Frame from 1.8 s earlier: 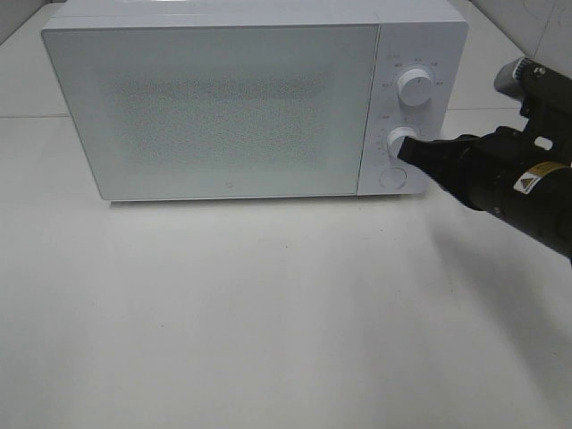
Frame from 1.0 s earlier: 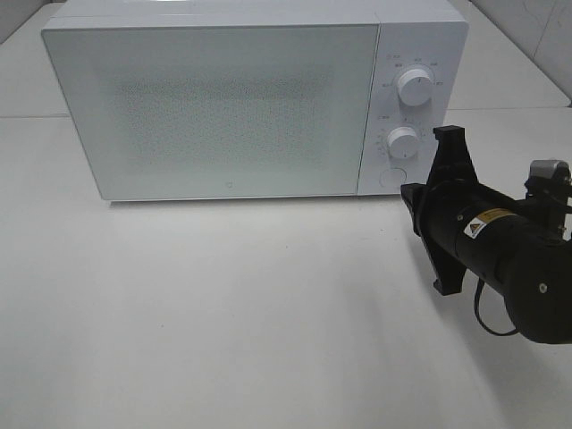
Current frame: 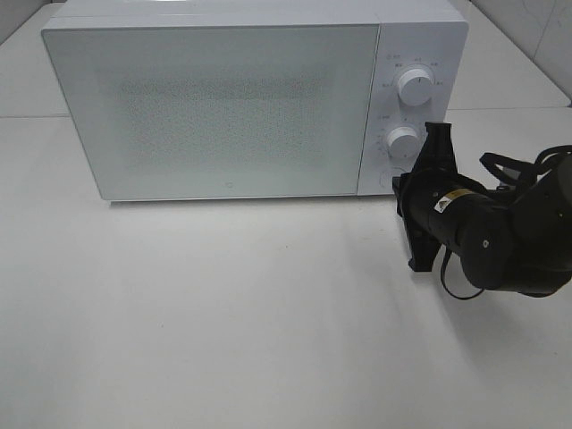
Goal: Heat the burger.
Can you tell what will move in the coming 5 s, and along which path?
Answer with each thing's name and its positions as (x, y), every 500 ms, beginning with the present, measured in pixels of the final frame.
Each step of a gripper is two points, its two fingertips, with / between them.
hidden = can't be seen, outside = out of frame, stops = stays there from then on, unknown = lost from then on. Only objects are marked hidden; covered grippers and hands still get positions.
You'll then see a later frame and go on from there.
white microwave door: (220, 113) (220, 113) (220, 113) (212, 123) (181, 161) (155, 192) (149, 197) stops
right gripper: (396, 179)/(396, 185) (391, 174)/(391, 181) (391, 173)/(391, 180) (390, 173)/(390, 179) (388, 173)/(388, 179) (386, 173)/(386, 179) (387, 173)/(387, 179) (390, 173)/(390, 179) (396, 165)/(395, 171) (394, 158)/(392, 165) (367, 182)/(364, 189)

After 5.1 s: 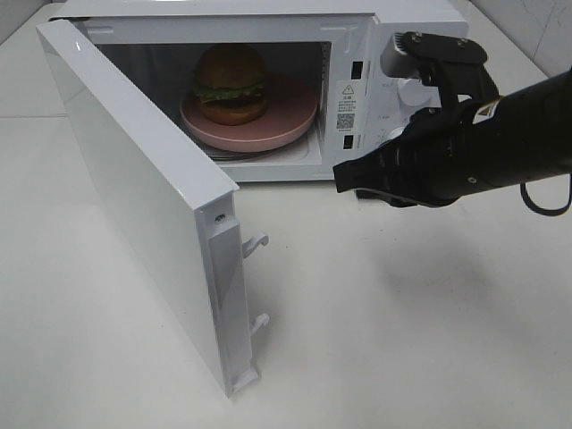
right gripper: (360, 188)/(357, 195) (382, 179)/(381, 186) (398, 155)/(396, 176) (383, 136)/(381, 166) (334, 145)/(333, 179) (292, 144)/(292, 180) (264, 142)/(262, 178) (252, 141)/(251, 176) (248, 138)/(247, 172) (245, 136)/(244, 167) (243, 140)/(243, 157)

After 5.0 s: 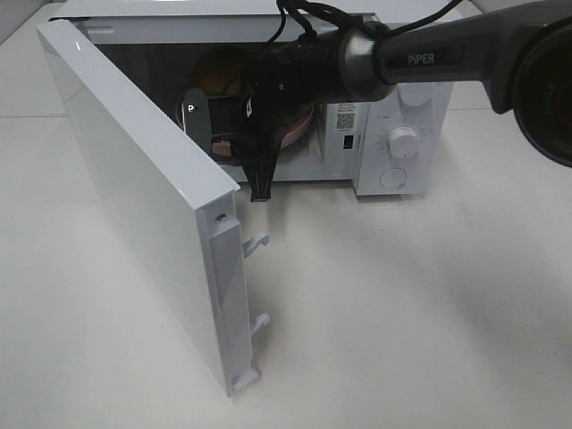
burger with lettuce: (225, 88) (217, 92) (224, 101) (222, 107) (219, 97) (222, 106) (231, 110) (271, 120) (319, 128) (361, 149) (421, 147)
pink plate: (245, 117) (240, 122) (249, 130) (247, 133) (246, 125) (252, 134) (264, 142) (301, 159) (345, 176) (387, 202) (451, 206)
right gripper: (243, 140)/(243, 157) (240, 146)/(240, 159) (253, 154)/(253, 166) (259, 161)/(259, 174) (265, 156)/(265, 168) (278, 172)/(278, 183) (294, 183)/(294, 196) (329, 204)/(329, 218) (369, 228)/(365, 244) (408, 256)/(398, 279) (465, 263)/(459, 289)

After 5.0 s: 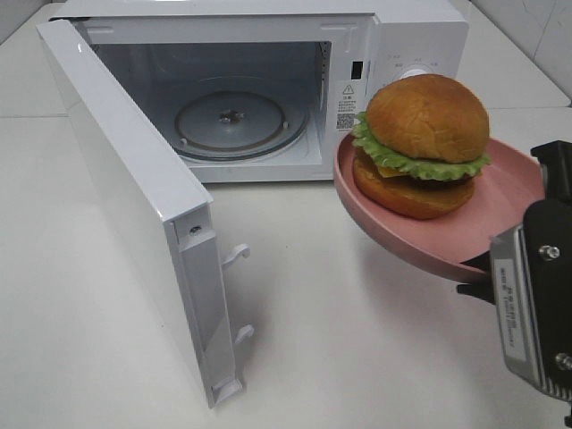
burger with lettuce: (421, 147) (529, 163) hidden hidden hidden hidden hidden hidden hidden hidden hidden
pink plate: (451, 206) (556, 225) (570, 210) hidden hidden hidden hidden hidden hidden hidden hidden
right gripper: (465, 263)/(459, 289) (570, 279)/(560, 305) outside outside outside outside (568, 290)/(565, 303) (567, 291)/(564, 304) (568, 300)/(565, 314) (566, 311)/(564, 326) (564, 309)/(561, 324)

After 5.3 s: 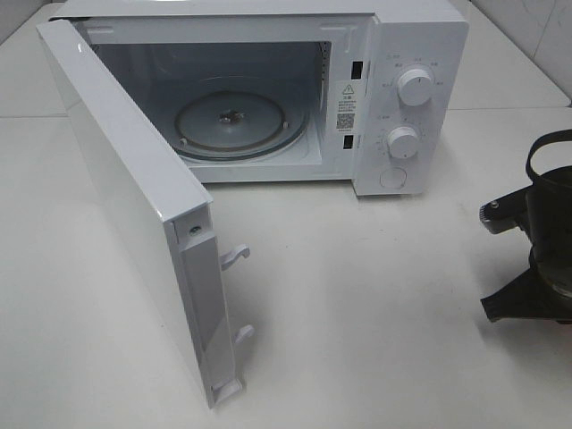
right gripper: (567, 307)/(563, 321) (565, 294)/(553, 313) (564, 282)/(544, 304) (543, 258)/(536, 278) (553, 254)/(552, 271) outside outside outside outside outside outside

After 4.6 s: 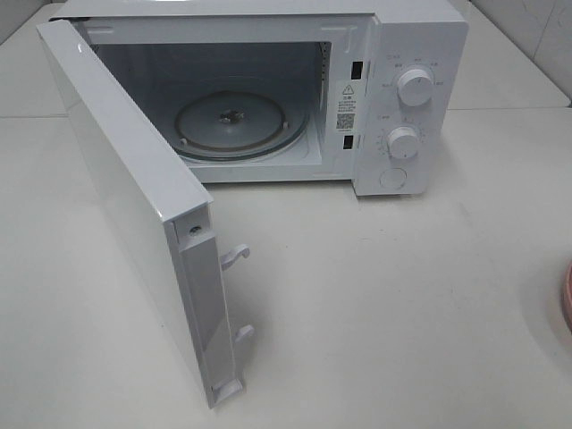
white microwave door: (138, 202) (138, 202) (138, 202) (138, 202) (138, 202) (138, 202) (138, 202) (138, 202) (161, 177) (190, 147) (219, 116)
left gripper: outside outside outside outside outside outside outside (31, 152)/(35, 162) (71, 147)/(75, 157) (121, 141)/(125, 150) (172, 135)/(175, 144)

